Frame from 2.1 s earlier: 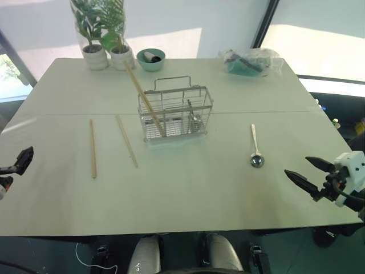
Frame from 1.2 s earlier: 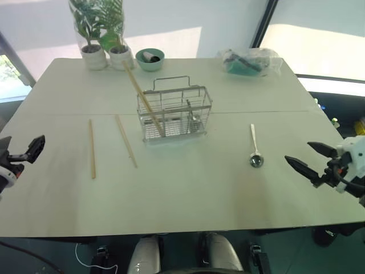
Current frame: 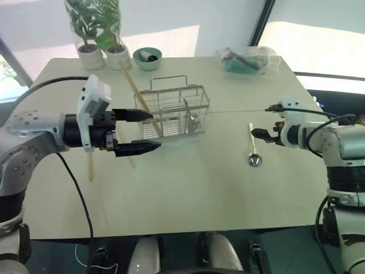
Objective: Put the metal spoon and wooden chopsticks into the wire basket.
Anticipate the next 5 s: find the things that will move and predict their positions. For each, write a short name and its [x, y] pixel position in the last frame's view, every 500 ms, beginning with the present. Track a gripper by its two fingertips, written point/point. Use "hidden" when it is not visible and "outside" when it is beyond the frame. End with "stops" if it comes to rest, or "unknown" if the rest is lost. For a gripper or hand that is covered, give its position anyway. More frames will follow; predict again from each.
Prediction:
metal spoon: [254, 147] [255, 148] [255, 141] [251, 99] [206, 49] [192, 79] [191, 98] [196, 105] [200, 105] stops
wooden chopstick: [90, 150] [92, 149] [91, 149] [88, 150] [87, 150] [87, 150] [87, 150] [89, 150] [92, 148] [91, 148] [95, 144]
left gripper: [154, 116]/[162, 144] [162, 121]/[166, 151] [163, 122]/[166, 152] [158, 114]/[163, 142] [143, 95]/[154, 121] [137, 90]/[150, 117] [121, 81]/[137, 103] [101, 87]/[117, 101] [94, 119]/[103, 122] [95, 123]/[107, 125] [91, 126]/[94, 127]
right gripper: [254, 131]/[251, 133] [253, 141]/[246, 143] [255, 136]/[252, 137] [253, 100]/[250, 102] [209, 51]/[204, 52] [198, 74]/[189, 76] [210, 77]/[199, 92] [224, 92]/[216, 118] [222, 128]/[218, 152] [223, 135]/[220, 160] [225, 131]/[220, 155]

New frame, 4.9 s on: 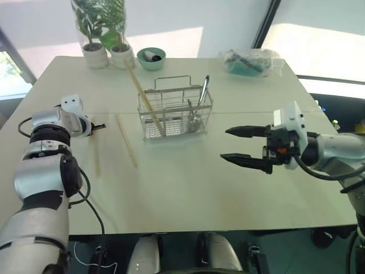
wooden chopstick: [95, 146] [92, 138] [125, 63] [150, 58] [154, 82] [153, 90] [157, 89] [157, 90] [157, 90] [159, 89] [156, 90]
wooden chopstick: [127, 140] [125, 140] [125, 140] [125, 141] [126, 140] [126, 140] [127, 138] [129, 139] [123, 142] [85, 48] [142, 38]
left gripper: [91, 128]/[95, 128] [89, 118]/[92, 119] [120, 34]/[124, 34] [146, 22]/[151, 25] [139, 37]/[151, 38] [110, 18]/[135, 18] [114, 105]/[133, 106] [118, 118]/[134, 118] [117, 123]/[121, 123] [70, 18]/[74, 20] [132, 0]/[137, 0]
right gripper: [225, 131]/[220, 155] [227, 130]/[222, 153] [229, 128]/[222, 151] [232, 126]/[224, 147] [236, 121]/[226, 141] [235, 117]/[224, 136] [229, 116]/[219, 136] [232, 120]/[221, 139] [230, 124]/[221, 144] stops

